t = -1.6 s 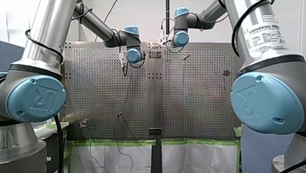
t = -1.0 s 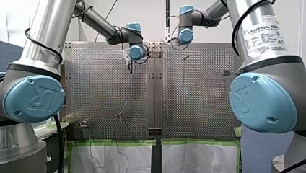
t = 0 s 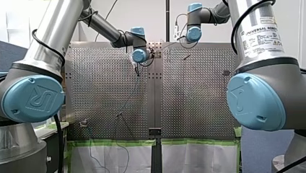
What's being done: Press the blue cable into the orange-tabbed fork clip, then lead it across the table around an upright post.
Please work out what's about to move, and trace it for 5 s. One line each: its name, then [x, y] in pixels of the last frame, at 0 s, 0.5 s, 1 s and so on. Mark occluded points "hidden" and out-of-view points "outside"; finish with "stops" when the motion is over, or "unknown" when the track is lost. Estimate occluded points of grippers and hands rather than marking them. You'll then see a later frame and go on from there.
blue cable: [125, 112] [128, 110] [130, 109] [131, 109] [132, 109] [134, 109] [134, 110] [134, 110] [136, 108] [139, 106] [143, 103]
robot's left gripper: [152, 53] [156, 50] [162, 54] [166, 54] [168, 52] [170, 55] [170, 58] [165, 65] [160, 66] [161, 67] [163, 67]
robot's right gripper: [189, 38] [194, 38] [198, 38] [201, 39] [203, 40] [208, 43] [208, 50] [208, 54] [209, 70] [210, 81] [214, 95]

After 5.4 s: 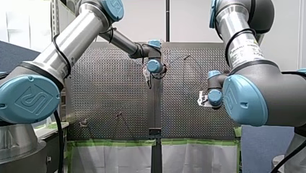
blue cable: [147, 101] [153, 102] [158, 102] [161, 103] [162, 107] [163, 112] [161, 120] [159, 125] stops
robot's left gripper: [164, 68] [164, 69] [164, 70] [165, 71] [170, 71] [178, 72] [178, 71] [172, 69] [170, 70] [168, 70] [167, 71]
robot's right gripper: [216, 104] [223, 125] [223, 132] [223, 135] [224, 146] [225, 159] outside outside outside outside outside

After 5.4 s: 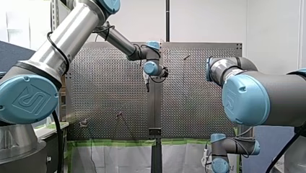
robot's left gripper: [166, 72] [166, 73] [165, 74] [160, 63] [164, 41] [167, 36] [169, 42] [173, 49] [174, 43] [172, 44] [168, 46]
robot's right gripper: [223, 165] [220, 147] [217, 138] stops

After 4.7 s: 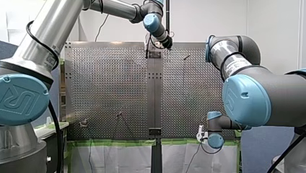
robot's left gripper: [170, 45] [166, 46] [166, 47] [168, 46] [168, 44] [167, 45] [164, 47] [165, 49] [169, 53] [171, 55] [173, 64]
robot's right gripper: [215, 138] [215, 138] [215, 138] [215, 138] [215, 138] [215, 132] [215, 121] [213, 108] [213, 94] [214, 78] [215, 74]

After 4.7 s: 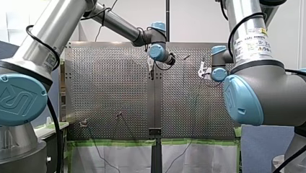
blue cable: [155, 127] [155, 127] [154, 126] [152, 125] [150, 124] [149, 123] [147, 123] [145, 122] [144, 122] stops
robot's left gripper: [173, 61] [173, 65] [175, 65] [181, 74] [186, 74] [188, 71] [189, 68] [184, 67] [182, 65] [178, 64] [173, 61]
robot's right gripper: [214, 74] [216, 75] [212, 68] [209, 67] [207, 64] [205, 59] [200, 60] [197, 55] [195, 55] [193, 52] [192, 51]

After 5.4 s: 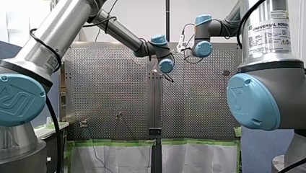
blue cable: [141, 121] [139, 120] [137, 120] [138, 118] [141, 113] [142, 111] [144, 112] [144, 114] [144, 115] stops
robot's left gripper: [167, 54] [165, 57] [162, 50] [166, 48] [170, 40] [171, 40] [173, 46] [174, 47] [174, 56] [171, 59] [170, 64]
robot's right gripper: [192, 50] [192, 50] [194, 49] [201, 46] [212, 46] [214, 49] [216, 52] [218, 55] [217, 62] [216, 68] [215, 77]

